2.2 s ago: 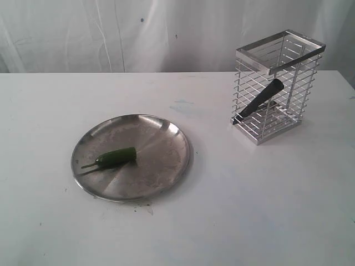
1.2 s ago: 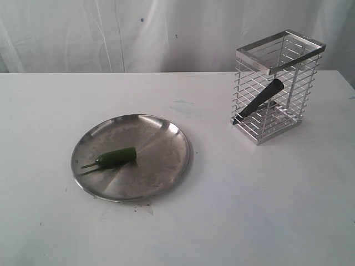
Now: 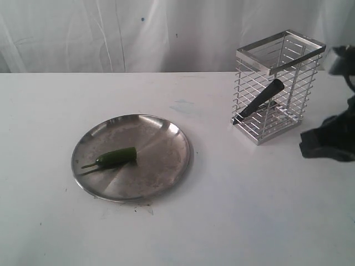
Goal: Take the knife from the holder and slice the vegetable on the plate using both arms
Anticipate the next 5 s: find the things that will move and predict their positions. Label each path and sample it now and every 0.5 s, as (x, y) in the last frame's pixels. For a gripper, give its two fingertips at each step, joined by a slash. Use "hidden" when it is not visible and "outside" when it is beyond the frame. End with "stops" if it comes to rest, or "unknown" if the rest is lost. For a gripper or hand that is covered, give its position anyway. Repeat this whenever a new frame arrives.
black knife: (260, 101) (260, 101) (260, 101) (260, 101) (260, 102) (270, 93) (281, 67) (256, 44) (216, 60) (216, 99) (221, 128)
robot's right gripper: (301, 150)/(308, 149) (270, 83)/(299, 82) (258, 83)/(284, 83) (259, 89)/(279, 89) (265, 89)/(275, 88) (274, 69)/(283, 68) (299, 40)/(311, 39) outside (258, 65)/(263, 73) (276, 100)/(282, 109) (234, 107)/(242, 108)

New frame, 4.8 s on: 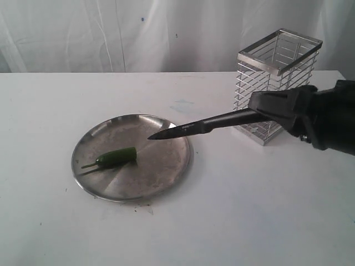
black knife: (216, 122) (227, 136) (237, 151) (210, 79) (187, 130) (176, 140) (172, 154) (170, 156) (169, 166) stops
robot's right gripper: (248, 100)/(255, 104) (215, 130)/(224, 125) (254, 129)/(265, 130) (262, 77)/(264, 86) (227, 127)/(229, 136) (208, 135)/(211, 142) (199, 144)/(208, 162) (197, 151)/(213, 167) (198, 160)/(221, 169) (189, 157)/(212, 156) (191, 158)/(208, 151)

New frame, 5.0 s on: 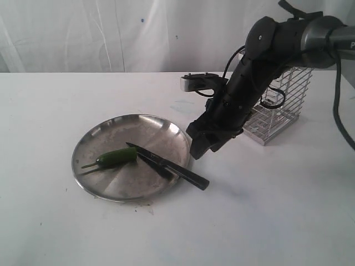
black knife: (169, 166) (169, 166) (169, 166) (169, 166) (169, 166) (169, 166) (169, 166) (174, 160) (183, 146) (203, 150) (182, 148)
robot's right gripper: (191, 158)/(208, 151) (194, 172)/(210, 166) (181, 170)/(202, 169) (187, 169)/(206, 173) (182, 170)/(201, 176) (173, 177)/(193, 182) (172, 185)/(190, 187) (184, 195)/(190, 196) (215, 188)/(223, 186) (256, 202)/(264, 194) (203, 199)/(212, 193)

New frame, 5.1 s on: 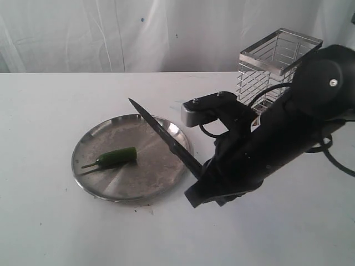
black knife: (176, 147) (200, 140) (209, 127) (216, 117) (214, 118) (213, 118) (211, 119) (211, 119) (211, 121) (212, 138) (217, 180)
green cucumber: (115, 157) (115, 157) (115, 157) (115, 157) (115, 157) (115, 159) (115, 162) (126, 158) (122, 154) stops
robot's left gripper: outside (80, 141)/(81, 142) (104, 157)/(106, 158) (104, 115)/(115, 146) (101, 123)/(117, 144) (107, 127)/(115, 150) (108, 149)/(112, 161) (120, 145)/(129, 153) (109, 141)/(124, 153) (103, 127)/(119, 136) (65, 141)/(67, 142)
robot's right gripper: (199, 200)/(208, 195) (218, 184)/(227, 179) (211, 167)/(220, 164) (220, 159)/(229, 157) (219, 158)/(228, 157) (219, 159)/(228, 158) (216, 158)/(225, 158) (216, 160)/(225, 159) (216, 160)/(225, 159) (218, 168)/(226, 166) (236, 225)/(245, 222)

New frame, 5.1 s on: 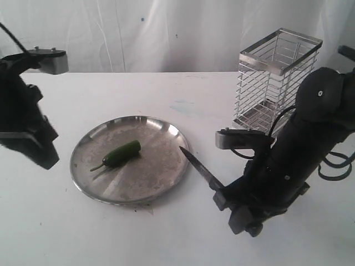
black knife: (218, 188) (195, 168) (172, 149) (158, 148) (153, 151) (151, 153) (150, 153) (149, 153) (148, 154) (147, 156) (147, 158)
robot's left gripper: (54, 152)/(56, 152) (63, 135)/(65, 136) (85, 75)/(87, 75) (114, 100)/(115, 101) (104, 92)/(106, 92) (131, 105)/(132, 105) (132, 116)/(133, 116) (127, 113)/(128, 113) (117, 123)/(118, 123) (118, 135)/(119, 135) (118, 135)/(120, 135)
robot's right gripper: (231, 231)/(240, 229) (223, 234)/(233, 230) (198, 181)/(206, 176) (173, 178)/(181, 174) (162, 184)/(171, 181) (165, 186)/(173, 183) (165, 186)/(173, 183) (161, 188)/(169, 185) (159, 190)/(168, 187) (159, 190)/(168, 188) (160, 198)/(169, 196)

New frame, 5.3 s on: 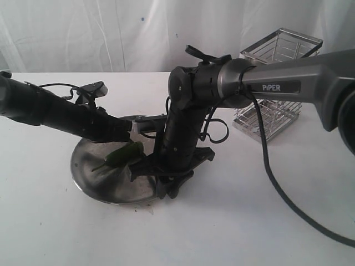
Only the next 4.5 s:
black knife: (147, 160) (147, 160) (148, 162) (150, 168) (153, 175) (157, 179) (169, 169) (172, 150) (161, 166) (155, 182)
green cucumber: (123, 155) (123, 155) (123, 157) (123, 162) (123, 167) (124, 172) (124, 176) (124, 179) stops
robot's left gripper: (118, 133)/(119, 133) (126, 124)/(127, 123) (133, 139)/(134, 139) (135, 146)/(137, 146) (129, 145)/(131, 145) (125, 154)/(126, 154) (127, 127)/(128, 126) (133, 111)/(134, 110) (132, 119)/(133, 119) (123, 133)/(125, 134)
robot's right gripper: (160, 199)/(169, 197) (160, 200)/(169, 197) (161, 202)/(170, 199) (169, 216)/(178, 213) (172, 222)/(181, 219) (183, 220)/(193, 215) (194, 212)/(202, 208) (188, 191)/(197, 187) (171, 214)/(181, 210) (167, 227)/(177, 223)

